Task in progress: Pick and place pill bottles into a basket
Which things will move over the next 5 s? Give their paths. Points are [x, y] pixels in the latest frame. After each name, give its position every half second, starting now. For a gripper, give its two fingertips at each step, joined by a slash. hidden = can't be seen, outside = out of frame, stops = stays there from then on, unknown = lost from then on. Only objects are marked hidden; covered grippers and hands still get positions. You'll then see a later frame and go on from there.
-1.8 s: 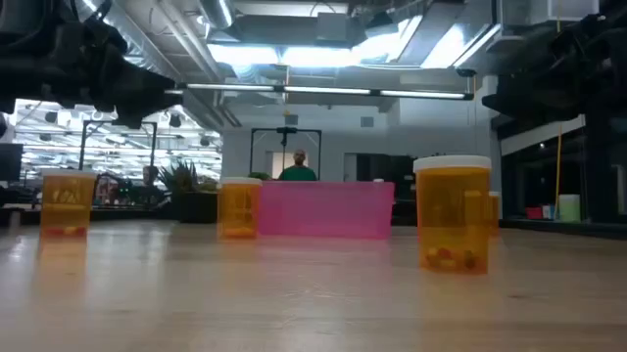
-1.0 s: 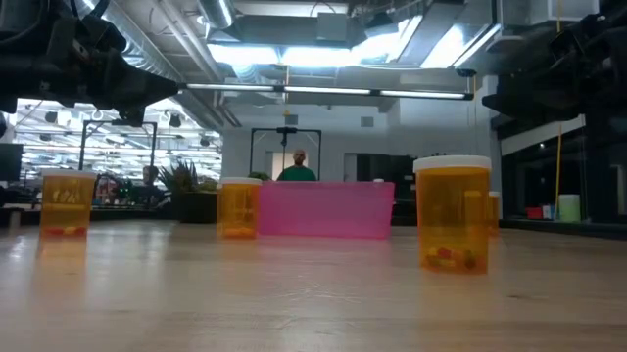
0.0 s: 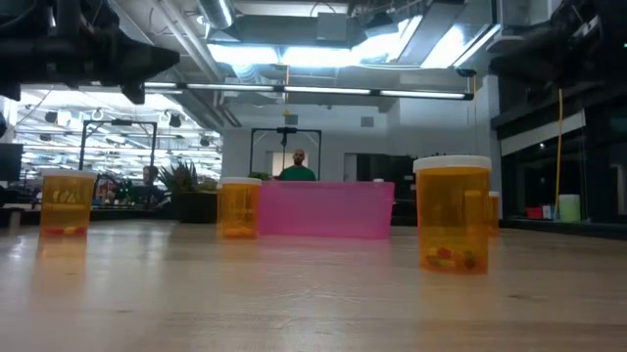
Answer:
robot's left gripper: [181, 57]/[181, 57] [191, 44]/[191, 44] [193, 64]/[194, 60] [193, 74]/[197, 66] [193, 74]/[197, 66] [195, 72]/[196, 60] [194, 78]/[195, 66] stops
robot's right gripper: [493, 64]/[492, 65] [500, 37]/[497, 41] [483, 80]/[483, 82] [474, 82]/[474, 92] [475, 91]/[479, 102] [475, 101]/[484, 111] [491, 137]/[504, 140] [502, 173]/[518, 173] [503, 206]/[520, 205] [493, 212]/[510, 212] [482, 208]/[499, 209]

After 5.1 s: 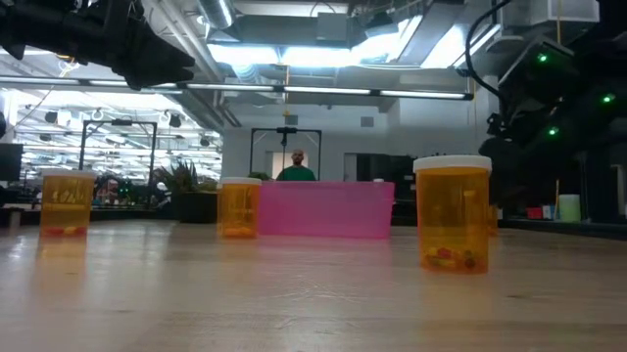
orange pill bottle: [486, 214] [486, 214] [485, 214] [484, 214] [483, 214] hidden [433, 116] [412, 112] [390, 107] [373, 109] [362, 121]
robot's right gripper: [481, 208]/[498, 209] [476, 206]/[491, 206] [472, 204]/[487, 204] [473, 204]/[485, 204] [465, 196]/[478, 197] [448, 150]/[458, 154] [436, 78]/[440, 89] [440, 65]/[440, 77] [408, 71]/[411, 83] [363, 95]/[368, 103] [348, 105]/[354, 112]

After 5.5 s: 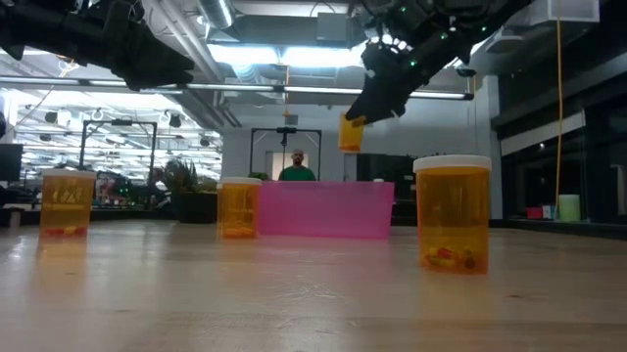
orange pill bottle: [352, 132] [345, 177] [348, 194] [351, 198] hidden hidden hidden hidden hidden hidden hidden
robot's left gripper: [193, 80]/[195, 69] [194, 79]/[194, 68] [195, 76]/[192, 63] [195, 78]/[192, 64] [195, 78]/[192, 64] [195, 78]/[192, 64] [195, 78]/[192, 64] [195, 78]/[192, 64] [195, 78]/[192, 64] [195, 77]/[191, 63] [190, 82]/[178, 66]
robot's right gripper: [348, 122]/[354, 128] [341, 175]/[348, 178] [342, 180]/[350, 183] [344, 187]/[353, 190] [346, 190]/[354, 191] [345, 196]/[354, 197] [348, 199]/[358, 201] [348, 199]/[359, 201] [354, 170]/[365, 174] [375, 90]/[379, 96] [399, 88]/[399, 89]

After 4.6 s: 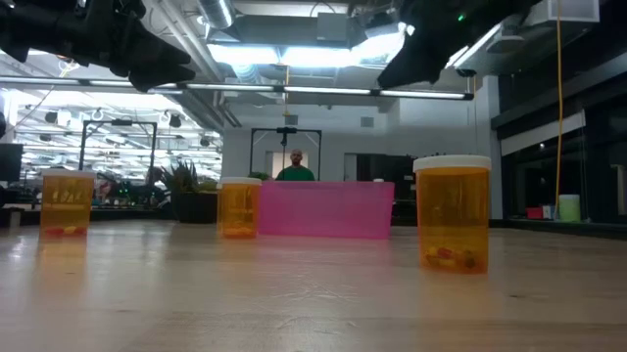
robot's left gripper: [195, 77]/[191, 63] [187, 87]/[173, 71] [196, 87]/[186, 73] [222, 106]/[218, 100] [223, 103]/[216, 95] [217, 140]/[210, 133] [210, 162]/[208, 157] [211, 195]/[207, 194] [224, 199]/[222, 199] [232, 201]/[232, 202] [237, 196]/[237, 197]
robot's right gripper: [381, 82]/[383, 87] [409, 92]/[408, 92] [426, 107]/[425, 109] [424, 117]/[425, 118] stops

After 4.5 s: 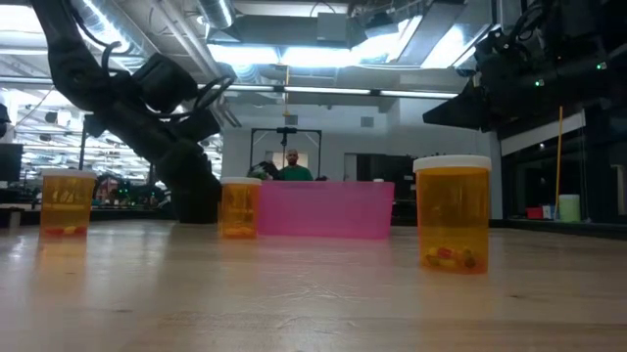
orange pill bottle: [231, 208] [232, 208] [233, 208] [234, 207] [229, 194] [224, 174] [222, 140] [220, 107] [231, 87] [272, 105] [292, 129]
robot's left gripper: [232, 201]/[232, 202] [237, 196]/[237, 197] [237, 196]/[237, 197] [237, 196]/[237, 197] [240, 183]/[241, 183] [224, 156]/[223, 154] [220, 133]/[217, 125] [224, 102]/[220, 91] [234, 78]/[229, 67] [276, 104]/[275, 98] [295, 125]/[297, 121]

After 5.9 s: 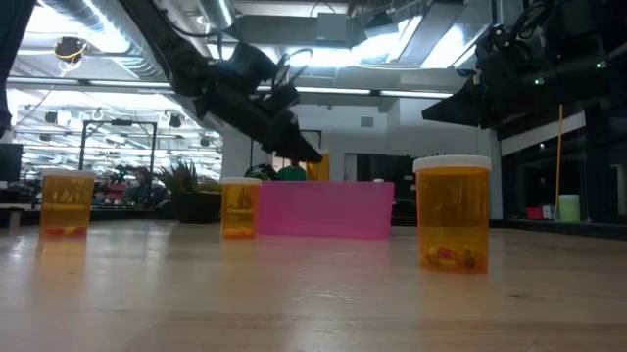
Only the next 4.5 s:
orange pill bottle: [317, 170] [318, 180] [319, 190] [319, 196] [320, 197] [321, 197] [322, 194] [326, 192] hidden hidden
robot's left gripper: [316, 161]/[320, 160] [318, 179]/[323, 179] [316, 183]/[322, 183] [315, 186]/[320, 186] [314, 187]/[319, 188] [318, 184]/[323, 184] [319, 182]/[325, 182] [324, 180]/[329, 180] [325, 194]/[331, 195] [322, 195]/[329, 197]

